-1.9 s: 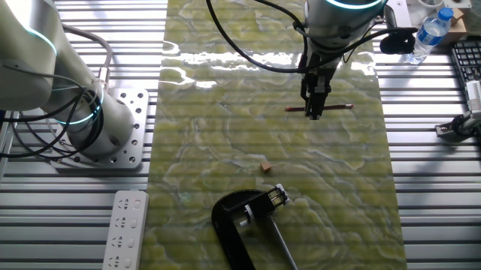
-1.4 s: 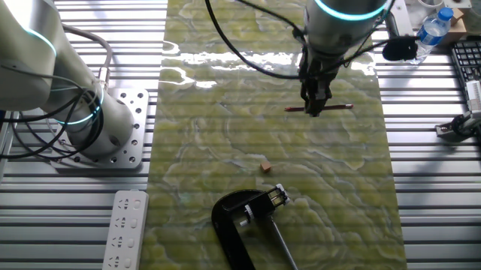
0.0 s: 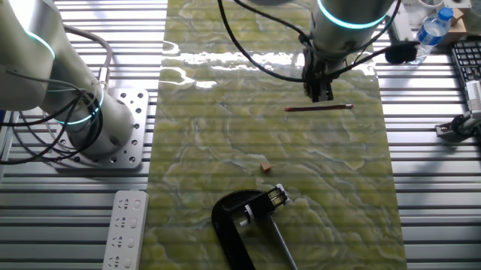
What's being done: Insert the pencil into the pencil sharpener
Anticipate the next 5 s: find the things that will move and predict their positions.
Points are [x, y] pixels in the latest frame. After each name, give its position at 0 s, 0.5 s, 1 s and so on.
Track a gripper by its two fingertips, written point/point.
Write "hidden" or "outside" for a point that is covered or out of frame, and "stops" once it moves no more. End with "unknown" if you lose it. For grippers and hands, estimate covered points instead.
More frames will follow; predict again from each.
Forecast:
gripper: [309, 93]/[309, 93] [306, 97]/[306, 97] [305, 97]/[305, 97] [304, 97]/[304, 97] [304, 98]/[304, 98] [304, 98]/[304, 98] [305, 98]/[305, 98] [306, 98]/[306, 98] [311, 95]/[311, 95] [319, 92]/[321, 98] [323, 98]/[325, 104]

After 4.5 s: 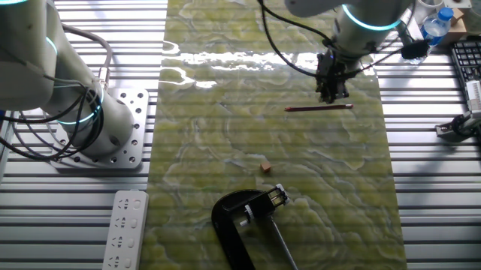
red pencil: [319, 108] [319, 108] [319, 108] [319, 108] [319, 109] [319, 110] [323, 110] [328, 115] [332, 129] [330, 143] [329, 145]
gripper: [319, 92]/[321, 98] [323, 98]/[325, 104] [324, 101]/[326, 107] [324, 103]/[326, 109] [324, 104]/[326, 110] [325, 106]/[325, 109] [327, 107]/[328, 109] [332, 111]/[333, 113] [337, 125]/[338, 127] [336, 140]/[337, 142] [334, 143]/[335, 145]

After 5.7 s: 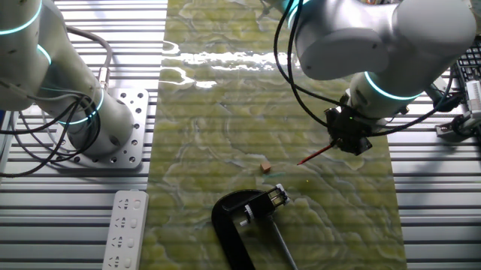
red pencil: [328, 148] [327, 148] [331, 160] [325, 166] [320, 171] [317, 174] [313, 176] [308, 180] [305, 181] [302, 182] [300, 183]
gripper: [334, 143]/[335, 145] [334, 144]/[335, 145] [337, 156]/[338, 158] [331, 162]/[332, 164] [326, 167]/[327, 169] [323, 169]/[324, 171] [319, 171]/[320, 172] [316, 175]/[317, 177] [311, 176]/[313, 178] [308, 178]/[310, 180] [306, 179]/[307, 181]

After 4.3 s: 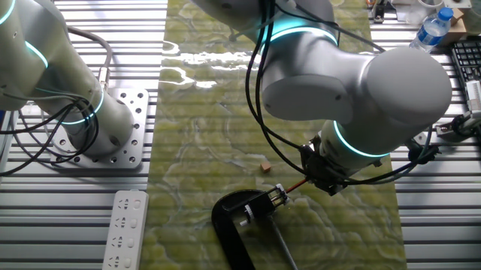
red pencil: [304, 181] [301, 183] [298, 184] [296, 186] stops
gripper: [309, 177]/[311, 179] [307, 179]/[308, 180] [304, 180]/[305, 182] [301, 182]/[302, 184] [299, 183]/[300, 185] [298, 184]/[299, 186] [296, 183]/[299, 187] [298, 168]/[308, 184] [310, 145]/[321, 168] stops

